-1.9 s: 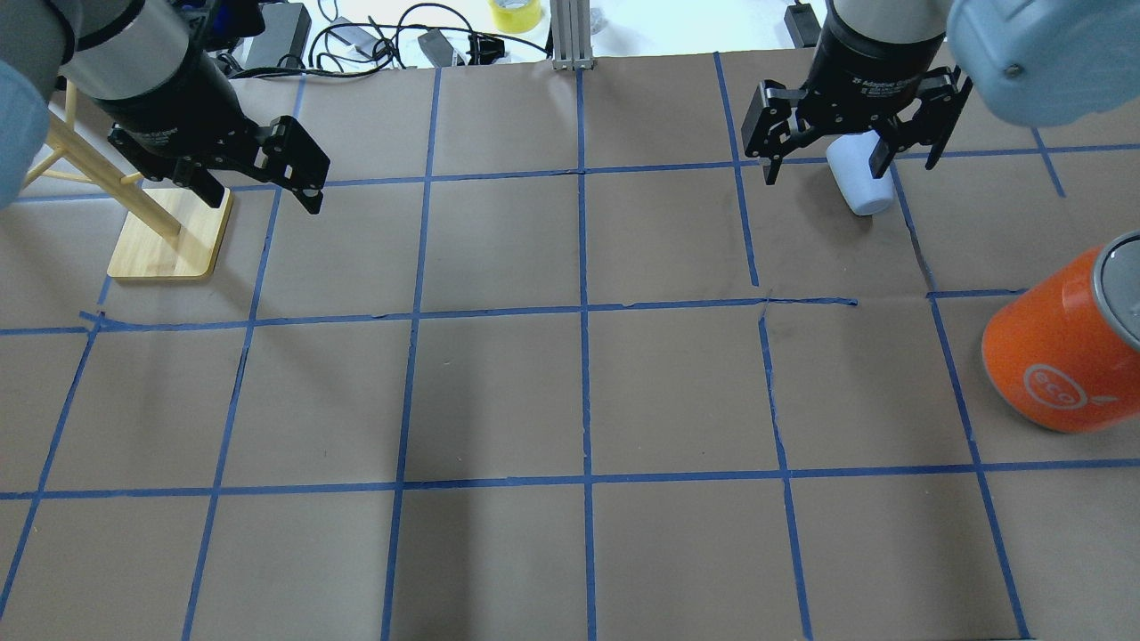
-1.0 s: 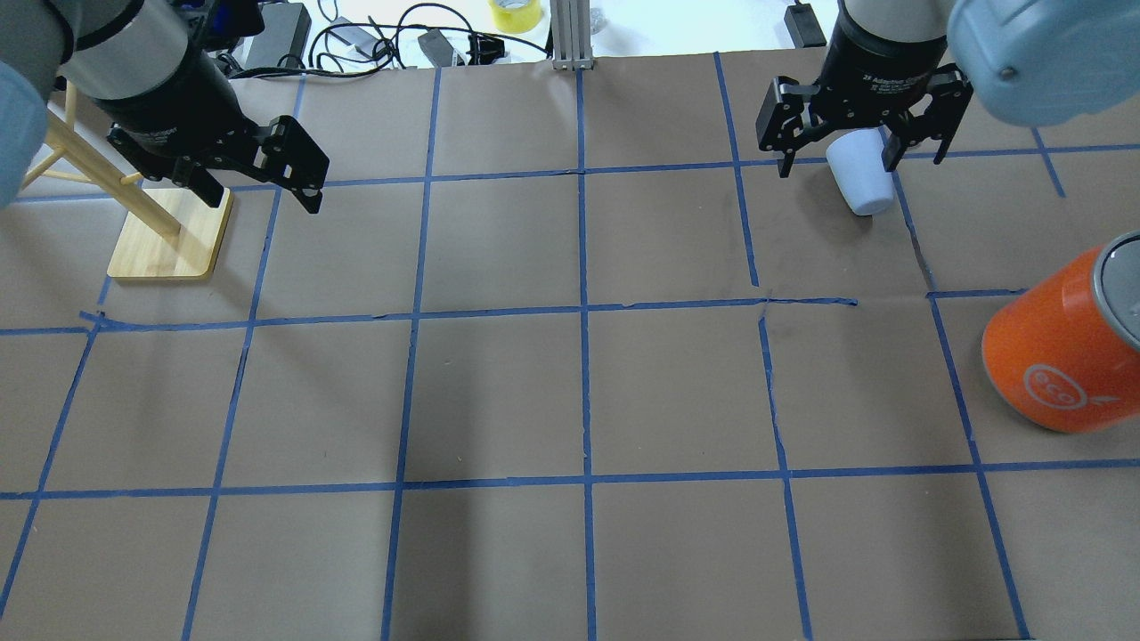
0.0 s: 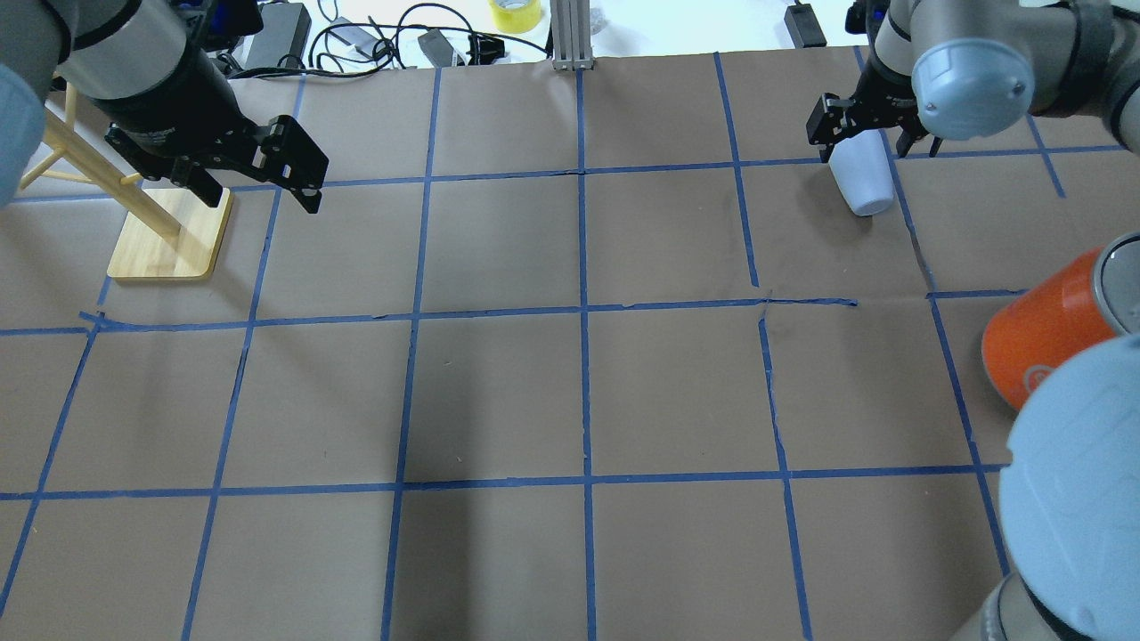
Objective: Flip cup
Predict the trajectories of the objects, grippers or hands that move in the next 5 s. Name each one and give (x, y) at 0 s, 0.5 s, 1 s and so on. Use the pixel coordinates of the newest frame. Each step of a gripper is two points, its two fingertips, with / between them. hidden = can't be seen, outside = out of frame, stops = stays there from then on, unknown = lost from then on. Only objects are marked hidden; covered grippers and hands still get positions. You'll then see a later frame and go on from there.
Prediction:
pale blue cup: (860, 173) (860, 173) (862, 173) (865, 171) (863, 157) (823, 134) (654, 150) (573, 192) (536, 221) (517, 249) (517, 256)
robot's right gripper: (828, 154)/(899, 149) (832, 162)/(896, 155) (839, 170)/(900, 163) (839, 180)/(897, 174) (838, 168)/(886, 162) (747, 138)/(794, 120) (647, 172)/(681, 139) (574, 225)/(586, 180) (539, 250)/(536, 203) (523, 267)/(517, 222) (516, 274)/(511, 229)

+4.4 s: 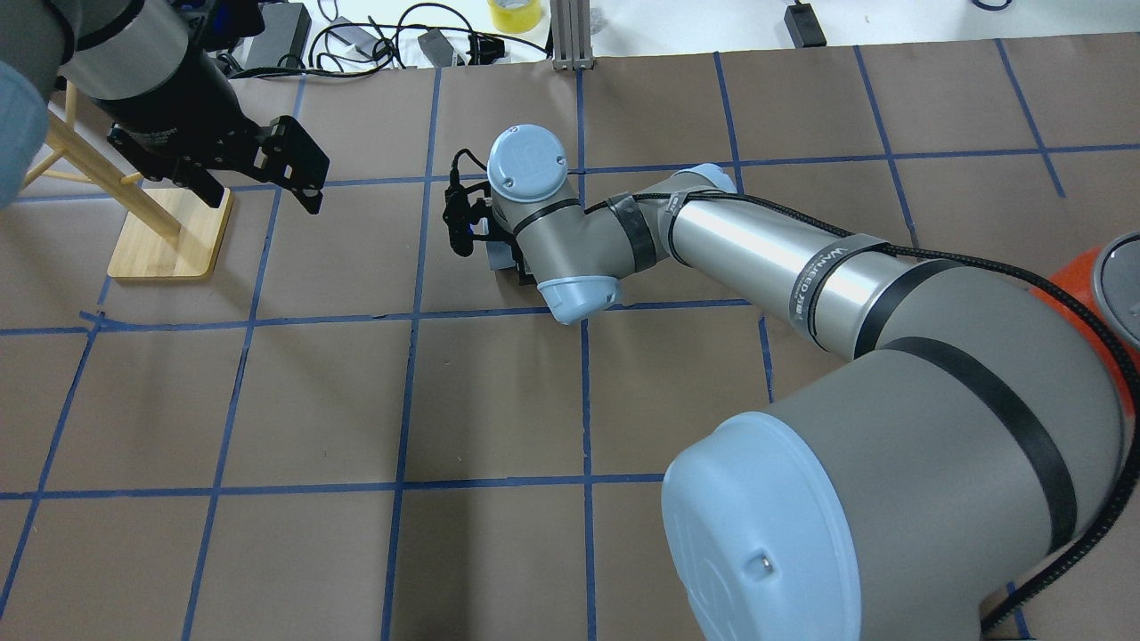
pale blue cup: (517, 247) (517, 255) (517, 262) (517, 260) (517, 254) (517, 264) (517, 265) (517, 264) (520, 262) (516, 254) (482, 221)
robot's left gripper: (224, 201)/(314, 205) (221, 200)/(311, 204) (222, 200)/(312, 204) (220, 197)/(310, 202) (229, 191)/(317, 195) (311, 184)/(382, 181) (407, 226)/(461, 211) (465, 268)/(508, 244) (494, 257)/(530, 228) (515, 243)/(529, 230) (511, 193)/(513, 191)
robot's right gripper: (525, 266)/(520, 220) (516, 272)/(510, 226) (519, 285)/(516, 235) (519, 271)/(519, 214) (593, 196)/(617, 139) (730, 149)/(791, 121) (814, 128)/(895, 121) (836, 151)/(930, 149) (829, 172)/(925, 174) stops

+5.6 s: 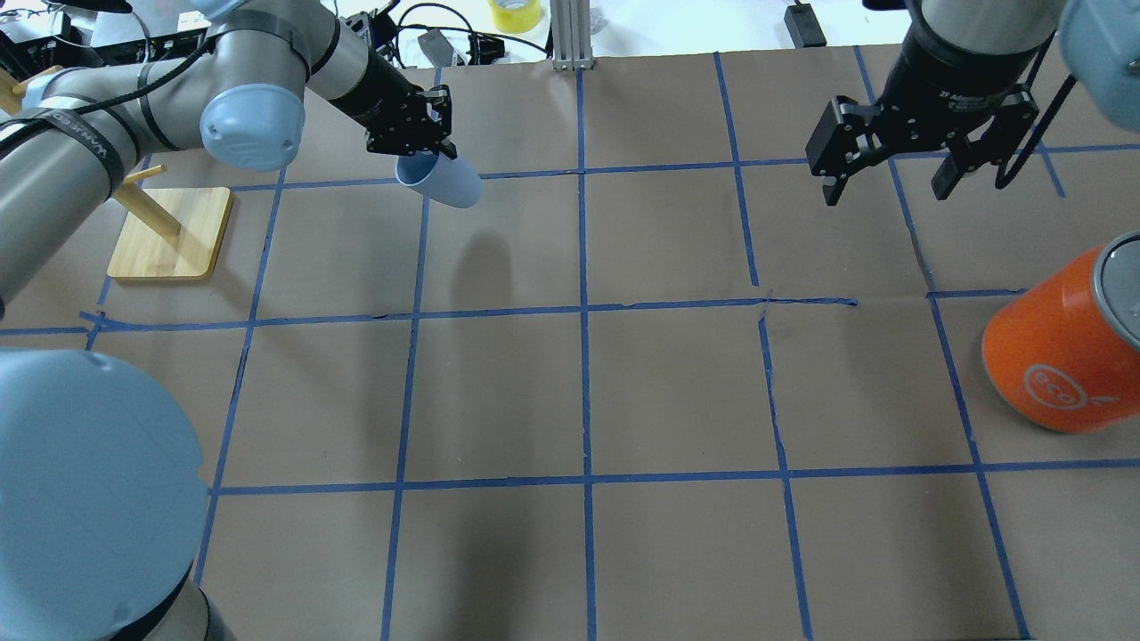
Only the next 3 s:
pale blue cup: (440, 178) (395, 191) (349, 204) (329, 211) stops
robot's left gripper: (416, 155)/(419, 154) (365, 174)/(368, 174) (349, 199)/(352, 199) (330, 198)/(356, 203) (297, 167)/(361, 180) (253, 152)/(333, 166) (255, 196)/(344, 200)
robot's right gripper: (833, 219)/(931, 212) (838, 223)/(937, 216) (841, 226)/(944, 219) (803, 235)/(903, 221) (794, 217)/(893, 204) (803, 198)/(902, 187) (809, 194)/(909, 184)

